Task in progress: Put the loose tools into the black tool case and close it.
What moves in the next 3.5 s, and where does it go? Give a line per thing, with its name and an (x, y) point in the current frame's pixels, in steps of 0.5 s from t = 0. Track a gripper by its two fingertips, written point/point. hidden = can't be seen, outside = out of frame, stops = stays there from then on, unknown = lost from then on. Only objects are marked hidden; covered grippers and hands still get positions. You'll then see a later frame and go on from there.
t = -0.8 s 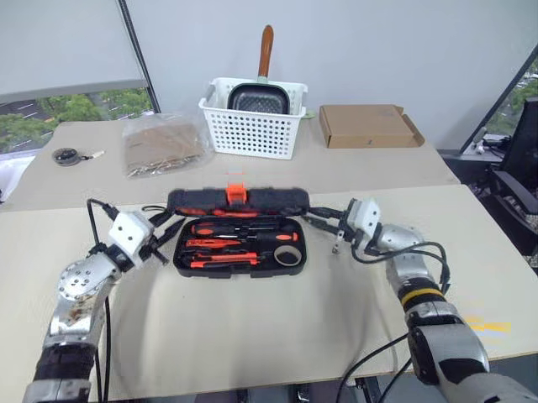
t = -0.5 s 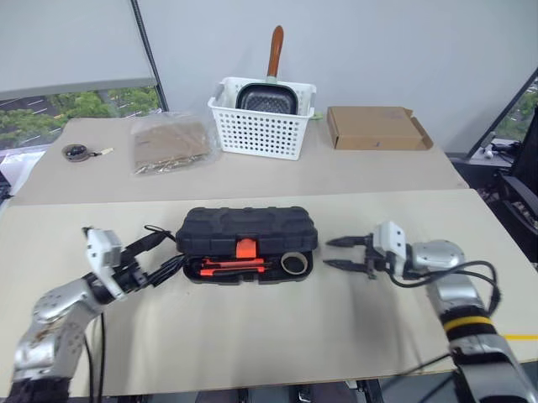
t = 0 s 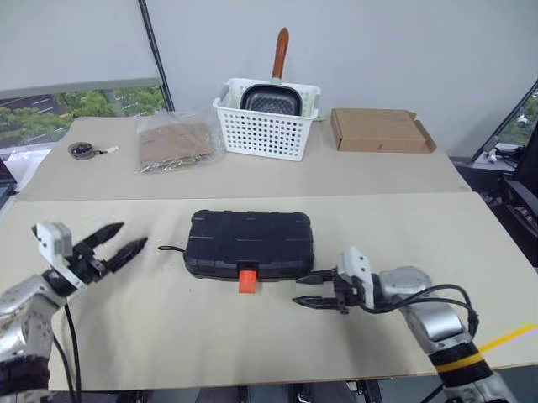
black tool case: (249, 246) (243, 224) (243, 221) (248, 221) stops
left gripper: (124, 222)/(148, 238) (199, 170)/(222, 191) (241, 192)/(256, 209) (250, 201)/(263, 214) stops
right gripper: (295, 280)/(292, 300) (301, 221)/(293, 235) (292, 233)/(281, 244) (277, 242)/(269, 251) (271, 243)/(266, 250) (266, 240)/(260, 248) (269, 238)/(263, 246) (268, 235)/(264, 243)

